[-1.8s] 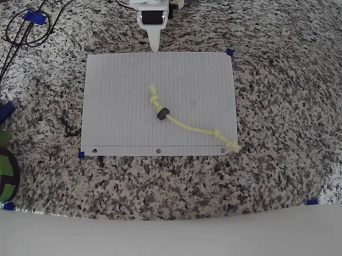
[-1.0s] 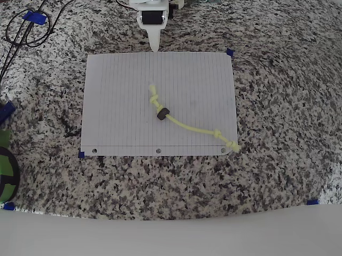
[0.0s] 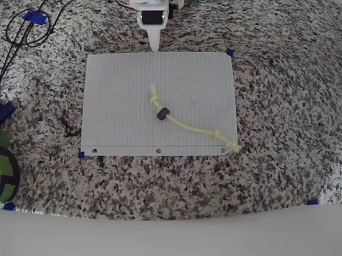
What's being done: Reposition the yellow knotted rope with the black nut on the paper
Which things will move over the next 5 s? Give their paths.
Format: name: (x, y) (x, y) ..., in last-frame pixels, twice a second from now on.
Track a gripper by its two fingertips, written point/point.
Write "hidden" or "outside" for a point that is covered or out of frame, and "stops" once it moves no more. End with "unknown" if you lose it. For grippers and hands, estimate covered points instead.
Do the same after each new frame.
white robot gripper: (155, 51)/(155, 52) (157, 52)/(157, 53) (156, 56)/(157, 57) (153, 65)/(157, 67) (150, 75)/(157, 77) (147, 86)/(157, 88) (144, 98)/(157, 99) (141, 101)/(154, 103) (144, 101)/(159, 103) (150, 95)/(165, 96) (154, 92)/(169, 94)

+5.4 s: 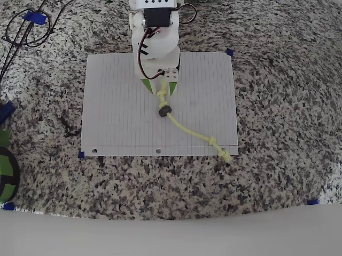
yellow knotted rope: (189, 128) (185, 130) (145, 119) (81, 100) (49, 64) (58, 63) (67, 62) (74, 57) (83, 52) (101, 63) (119, 74)
black nut: (165, 111) (162, 114) (130, 99) (79, 74) (51, 45) (60, 60) (70, 74) (73, 73) (74, 66) (89, 76) (103, 85)
white robot gripper: (154, 95)/(170, 97) (152, 98)/(162, 99) (129, 85)/(133, 87) (93, 62)/(91, 64) (68, 39)/(65, 41) (74, 42)/(70, 43) (80, 45)/(75, 46) (88, 43)/(84, 44) (101, 41)/(99, 42) (125, 49)/(123, 51) (148, 58)/(147, 60)

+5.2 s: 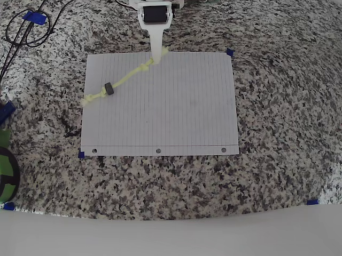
yellow knotted rope: (126, 78) (139, 82) (144, 84) (153, 83) (158, 82) (160, 82) (158, 89) stops
black nut: (109, 89) (121, 91) (124, 91) (131, 89) (136, 89) (138, 89) (135, 89) stops
white robot gripper: (157, 61)/(157, 64) (175, 65)/(172, 68) (183, 68)/(179, 72) (196, 68)/(192, 73) (203, 68)/(199, 73) (207, 68)/(202, 74) (212, 68)/(206, 73) (187, 74)/(186, 77) (160, 82)/(160, 86) (135, 90)/(136, 94) (125, 94)/(127, 100)

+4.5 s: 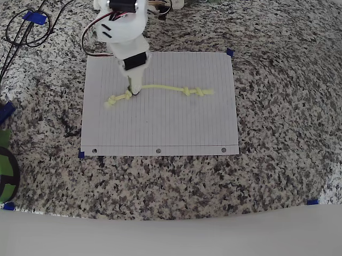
yellow knotted rope: (158, 91) (158, 91) (158, 91) (158, 91) (158, 91) (158, 90) (148, 89) (116, 81) (89, 74) (64, 61) (56, 56)
black nut: (134, 90) (134, 90) (134, 90) (134, 90) (134, 90) (134, 90) (131, 89) (118, 86) (97, 81) (69, 69) (60, 62)
white robot gripper: (135, 90)/(136, 94) (125, 94)/(127, 100) (116, 99)/(118, 106) (112, 99)/(116, 107) (114, 98)/(118, 107) (115, 98)/(118, 105) (107, 94)/(109, 98) (81, 71)/(86, 74) (62, 59)/(69, 61) (45, 46)/(52, 48) (35, 36)/(42, 40)

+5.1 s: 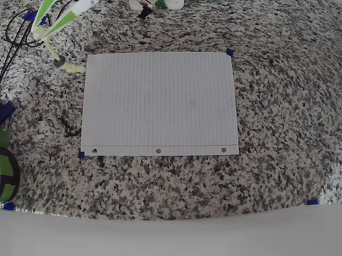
yellow knotted rope: (56, 55) (41, 48) (76, 55) (110, 61) (130, 65) (136, 68) (142, 71) (147, 75) stops
black nut: (59, 61) (43, 54) (69, 68) (101, 74) (119, 75) stops
white robot gripper: (34, 35)/(40, 38) (21, 31)/(28, 35) (73, 44)/(81, 46) (121, 51)/(130, 51) (152, 55)/(159, 53) (151, 56)/(157, 55) (141, 58)/(147, 57) (132, 59)/(136, 59) (122, 59)/(125, 60) (116, 57)/(116, 61) (111, 59)/(109, 64)

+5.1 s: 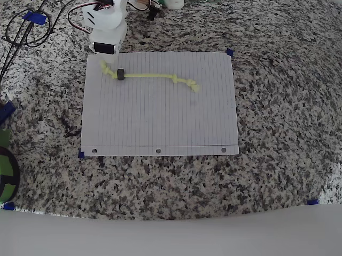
white robot gripper: (110, 60)/(107, 65) (108, 66)/(106, 71) (111, 61)/(109, 65) (114, 56)/(113, 59) (120, 52)/(119, 54) (132, 51)/(132, 52) (145, 50)/(145, 51) (147, 50)/(147, 51) (149, 51)/(149, 52) stops

